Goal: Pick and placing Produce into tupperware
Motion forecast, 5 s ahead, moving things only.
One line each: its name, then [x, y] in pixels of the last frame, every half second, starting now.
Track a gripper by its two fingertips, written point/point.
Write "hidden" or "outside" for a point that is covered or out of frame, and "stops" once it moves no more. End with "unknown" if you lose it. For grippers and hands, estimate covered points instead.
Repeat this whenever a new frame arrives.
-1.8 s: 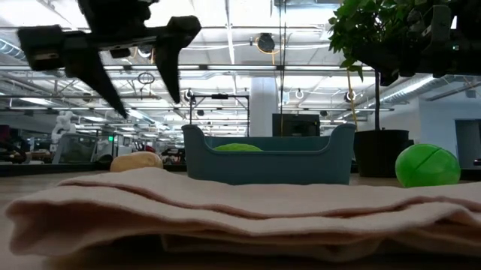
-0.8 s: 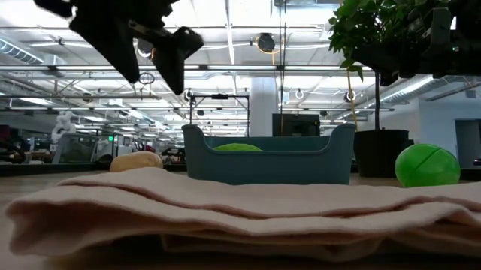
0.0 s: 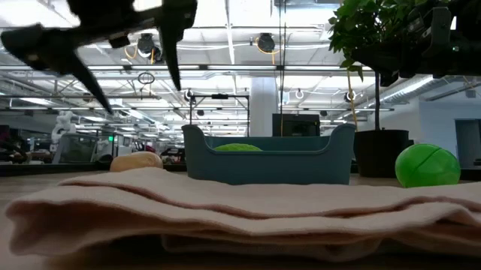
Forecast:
tan toy potato: [136, 164] [136, 164] [136, 164] [136, 164] [136, 164] [136, 164] [136, 164] [136, 164] [136, 164] [140, 165] [150, 157]
robot's left gripper: [181, 90]/[116, 115] [175, 105]/[117, 136] [168, 96]/[101, 134] [170, 104]/[101, 139] [161, 108]/[89, 140] [163, 158]/[97, 180] [174, 169]/[112, 188] [176, 167]/[112, 188] [170, 169]/[115, 186] [164, 171]/[126, 183] [172, 157]/[136, 170]

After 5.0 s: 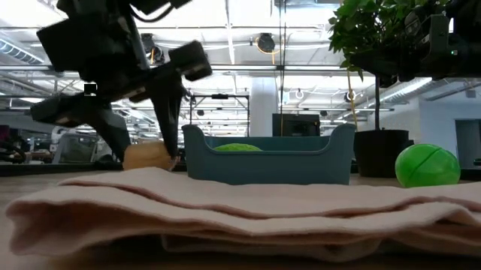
tan toy potato: [150, 157] [154, 77] [162, 39] [162, 38] [176, 26] [210, 0] [250, 1] [298, 27] [313, 64] [313, 77] [309, 89]
robot's left gripper: [172, 157]/[136, 170] [176, 80]/[137, 91] [180, 48]/[147, 40] [182, 49]/[151, 40] [192, 40]/[165, 27] [227, 5]/outside [264, 6]/outside [307, 40]/[295, 22] [321, 79]/[311, 62] [319, 95]/[310, 77] [315, 110]/[306, 94]

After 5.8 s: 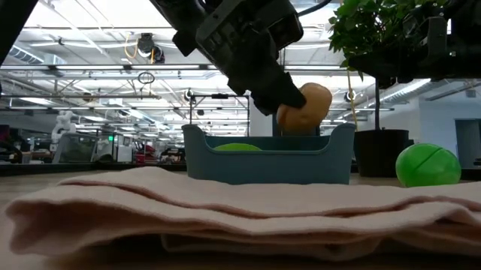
tan toy potato: [304, 110] [300, 125] [307, 117] [312, 112] [304, 126] [302, 138] [299, 149] [294, 159] [293, 162] hidden [286, 164]
blue plastic container: [268, 157] [269, 157] [269, 157] [269, 157] [269, 157] [269, 157] [269, 157] [269, 157] [267, 157] [260, 157] [258, 157]
robot's left gripper: [311, 119]/[303, 105] [299, 135]/[291, 136] [313, 120]/[308, 121] [315, 131]/[305, 140] [310, 126]/[297, 133] [310, 137]/[291, 148] [311, 149]/[285, 162] [309, 161]/[276, 174] [308, 164]/[277, 176] [309, 175]/[276, 186] [304, 178]/[270, 188]

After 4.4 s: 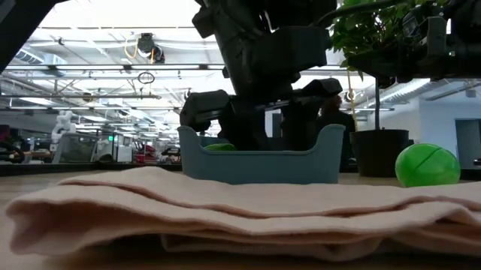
robot's left gripper: [309, 174]/[277, 186] [306, 178]/[272, 188] [302, 179]/[270, 189] [302, 179]/[272, 188] [302, 179]/[272, 188] [305, 176]/[280, 187] [308, 175]/[272, 189] [305, 165]/[265, 179] [309, 134]/[272, 145] [302, 126]/[273, 138] [293, 128]/[283, 133]

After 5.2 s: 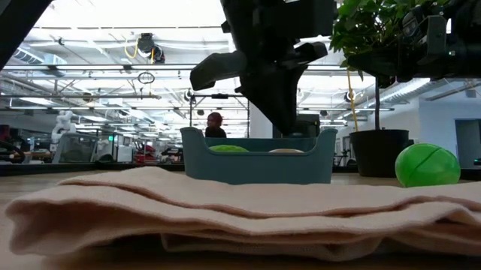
robot's left gripper: [290, 129]/[286, 131] [259, 111]/[259, 111] [213, 7]/[213, 7] outside [183, 10]/[183, 10] outside [143, 21]/[143, 21] [123, 1]/[123, 1] [113, 22]/[113, 22] [116, 49]/[116, 49] [117, 47]/[116, 47]
robot's right gripper: [349, 64]/[349, 64] [349, 64]/[349, 64] [349, 64]/[349, 64] [349, 62]/[349, 62] [349, 64]/[349, 64] [349, 64]/[349, 64] [349, 64]/[349, 64] [351, 55]/[351, 55] [351, 56]/[351, 56] [351, 56]/[351, 56] [357, 48]/[357, 48]

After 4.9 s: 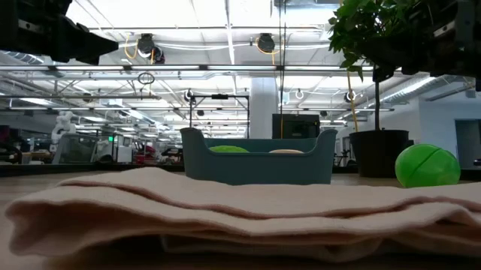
robot's right gripper: [358, 49]/[358, 49] [346, 51]/[346, 51] [341, 30]/[341, 30] [334, 36]/[334, 36] [329, 21]/[329, 21] [341, 31]/[341, 31] [355, 34]/[353, 35] [376, 38]/[367, 42] [375, 38]/[366, 43] [389, 37]/[368, 51] [385, 25]/[347, 53]

